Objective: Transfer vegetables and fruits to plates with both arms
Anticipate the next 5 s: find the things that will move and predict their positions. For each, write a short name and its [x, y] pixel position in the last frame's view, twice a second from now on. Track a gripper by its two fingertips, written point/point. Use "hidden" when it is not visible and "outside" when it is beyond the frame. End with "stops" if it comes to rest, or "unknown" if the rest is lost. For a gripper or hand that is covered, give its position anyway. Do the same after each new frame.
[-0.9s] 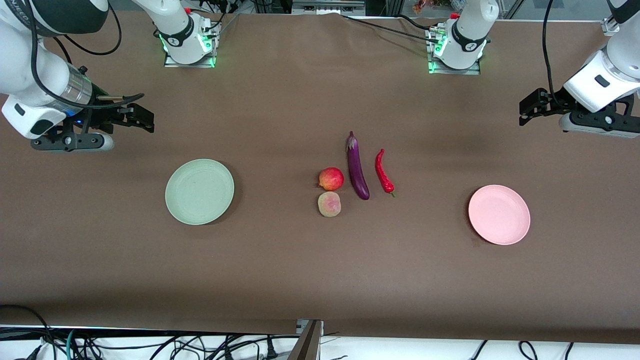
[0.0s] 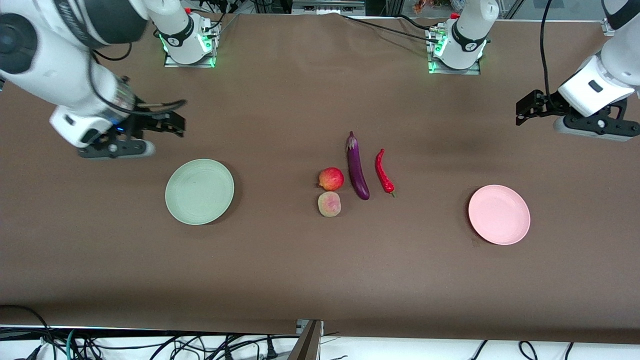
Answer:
pale pink peach: [329, 204] [329, 204] [329, 204] [329, 204] [322, 205] [315, 206] [277, 209] [209, 204] [178, 196] stops
purple eggplant: [356, 167] [356, 167] [356, 167] [356, 167] [356, 167] [356, 167] [356, 167] [356, 167] [356, 167] [357, 167] [369, 171]
red chili pepper: [384, 173] [384, 173] [384, 173] [384, 173] hidden hidden hidden hidden [499, 224] stops
robot's left gripper: [517, 122]/[556, 128] [465, 127]/[498, 135] [405, 169]/[433, 168] [377, 184]/[399, 182] [384, 185]/[391, 184] [428, 191]/[436, 191] [499, 211]/[508, 213] [493, 223]/[509, 227] [431, 194]/[459, 199] [363, 167]/[390, 169] [345, 161]/[367, 163]
robot's right gripper: [145, 137]/[181, 135] [253, 177]/[284, 181] [300, 193]/[327, 198] [311, 198]/[337, 204] [314, 202]/[337, 208] [312, 205]/[330, 209] [267, 209]/[288, 210] [190, 207]/[210, 203] [164, 198]/[182, 194] [168, 198]/[189, 193] [204, 189]/[230, 190]

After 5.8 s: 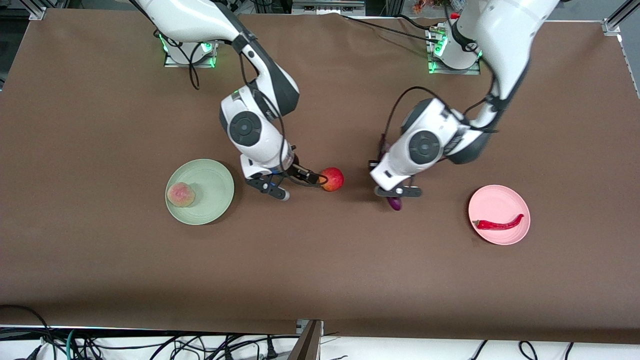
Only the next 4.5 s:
red pomegranate: [331, 179] [331, 180] [331, 181] [306, 186] [259, 193] [209, 197] stops
purple eggplant: [388, 176] [438, 190] [488, 205] [507, 213] stops
robot's left gripper: [382, 169]/[391, 170] [481, 182]/[491, 186] [508, 199]/[517, 204] [497, 201]/[517, 211] [496, 202]/[523, 216] [499, 179]/[534, 194] [493, 146]/[535, 152] [522, 130]/[563, 132] stops
robot's right gripper: [287, 171]/[311, 182] [315, 168]/[336, 182] [323, 173]/[342, 186] [312, 180]/[331, 192] [245, 190]/[269, 197] [196, 197]/[219, 199] [195, 195]/[221, 197] [184, 181]/[215, 181] [130, 133]/[166, 132] [117, 126]/[154, 124]

